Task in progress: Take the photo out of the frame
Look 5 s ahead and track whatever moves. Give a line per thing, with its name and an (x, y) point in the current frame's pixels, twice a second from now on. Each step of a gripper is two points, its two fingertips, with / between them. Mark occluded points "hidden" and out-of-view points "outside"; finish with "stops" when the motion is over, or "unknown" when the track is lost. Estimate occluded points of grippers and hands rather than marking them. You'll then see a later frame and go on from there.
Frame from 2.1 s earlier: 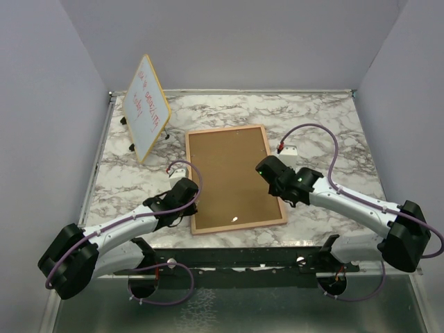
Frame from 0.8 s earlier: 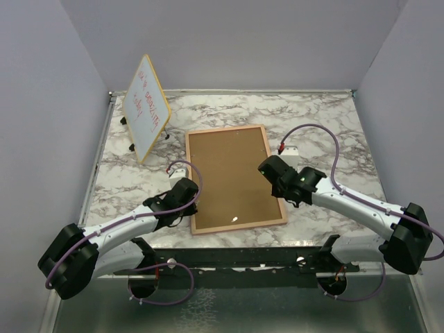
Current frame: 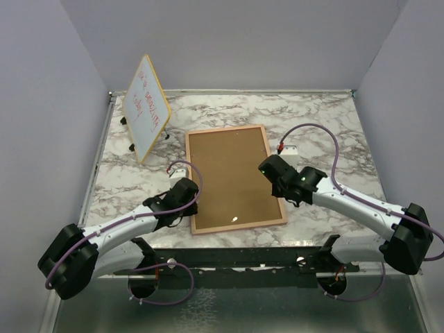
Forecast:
robot's left gripper: (190, 207)/(197, 206) (182, 191)/(200, 187) (181, 188)/(197, 185) (185, 188)/(192, 187) (190, 187)/(192, 187) stops
robot's right gripper: (277, 188)/(281, 188) (278, 183)/(282, 183) (274, 170)/(278, 171) (271, 155)/(275, 156) (269, 146)/(273, 147) (266, 141)/(270, 142) (267, 143)/(271, 144) (269, 145)/(273, 146) stops

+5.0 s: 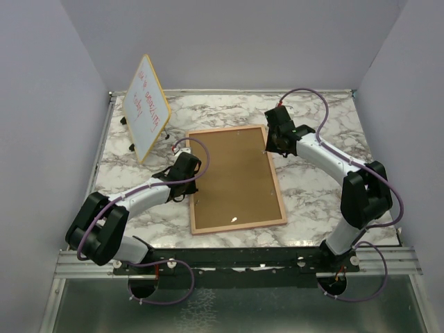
wooden picture frame with brown backing: (232, 178) (232, 178) (243, 184) (244, 191) stops
small red-handled screwdriver: (268, 150) (269, 153) (277, 160) (278, 167) (278, 167) (282, 163) stops
robot's left gripper: (191, 188)/(193, 187) (191, 188)/(193, 188) (200, 192)/(202, 192) (200, 197)/(204, 197) (191, 190)/(209, 191) (189, 190)/(208, 191) (188, 185)/(209, 187) (188, 187)/(208, 188) stops
robot's right gripper: (269, 148)/(272, 149) (271, 151)/(275, 151) (279, 158)/(283, 159) (280, 165)/(284, 166) (283, 165)/(287, 165) (285, 160)/(289, 161) (286, 163)/(290, 163) stops

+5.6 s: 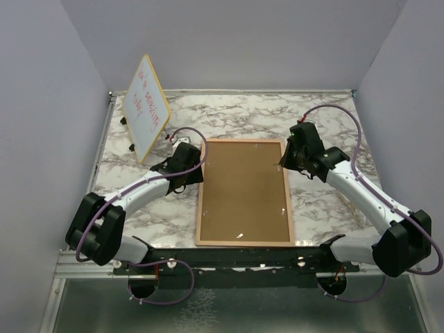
small red-handled screwdriver: (280, 164) (264, 161) (237, 149) (220, 151) (217, 154) stops
robot's left gripper: (184, 178)/(200, 176) (188, 183)/(202, 181) (194, 185)/(202, 184) (197, 185)/(202, 184) stops
robot's right gripper: (283, 162)/(287, 163) (270, 162)/(273, 163) (237, 146)/(241, 146) (221, 150)/(224, 150) stops

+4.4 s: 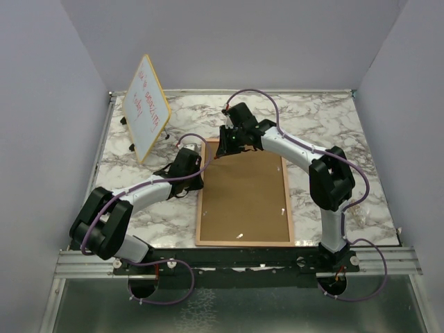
small red-handled screwdriver: (216, 157) (217, 155) (217, 155) (216, 156) (216, 156) (216, 156) (216, 157) (216, 159) (217, 162) (219, 167) (224, 172)
robot's left gripper: (199, 184)/(202, 183) (199, 184)/(202, 183) (199, 184)/(202, 183) (199, 184)/(201, 183) (199, 184)/(201, 183) (199, 183)/(201, 183) (199, 184)/(201, 183) (199, 184)/(201, 183) (199, 183)/(201, 183) (199, 183)/(201, 183) (187, 181)/(204, 180)
robot's right gripper: (218, 156)/(221, 155) (219, 154)/(222, 153) (217, 154)/(220, 154) (216, 155)/(220, 155) (216, 155)/(220, 155) (216, 156)/(219, 155) (217, 157)/(220, 156) (217, 159)/(220, 158) (218, 163)/(221, 162) (221, 171)/(224, 170) (232, 173)/(235, 171)

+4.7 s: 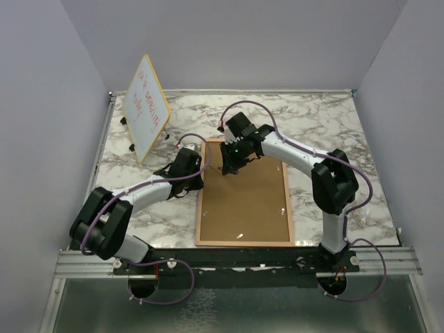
small red-handled screwdriver: (221, 169) (226, 174) (229, 178) (227, 178) (227, 179) (227, 180) (230, 174) (231, 173) (227, 150) (225, 142) (216, 157)
robot's left gripper: (199, 184)/(202, 183) (190, 159)/(209, 162) (217, 166)/(224, 184) (220, 179)/(222, 190) (221, 185)/(221, 185) (225, 182)/(226, 183) (228, 176)/(228, 176) (229, 176)/(229, 176) (192, 159)/(212, 162) (180, 186)/(199, 184) (182, 189)/(201, 186)
robot's right gripper: (224, 174)/(227, 172) (236, 178)/(239, 176) (237, 182)/(238, 180) (237, 186)/(237, 183) (232, 186)/(232, 184) (229, 187)/(233, 177) (236, 173)/(237, 168) (237, 172)/(237, 170) (232, 146)/(235, 145) (224, 136)/(228, 136) (218, 158)/(222, 158)

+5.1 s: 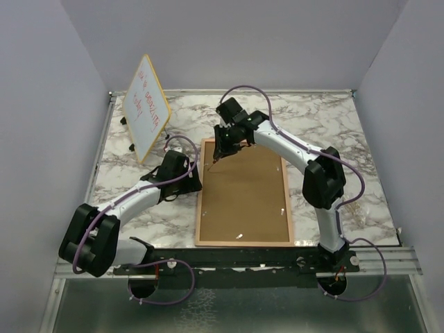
small red-handled screwdriver: (214, 161) (209, 147) (211, 151) (212, 153) (212, 153) (212, 153) (212, 153) (212, 154) (212, 156) (216, 160) (220, 165)
robot's left gripper: (183, 189)/(201, 186) (189, 188)/(203, 186) (195, 187)/(201, 186) (195, 187)/(202, 186) stops
robot's right gripper: (216, 157)/(220, 157) (209, 145)/(213, 144) (213, 148)/(217, 147) (213, 151)/(216, 150) (213, 150)/(216, 150) (212, 151)/(215, 150) (212, 151)/(215, 151) (212, 152)/(216, 151) (214, 155)/(217, 154) (217, 160)/(221, 160) (223, 165)/(226, 164)

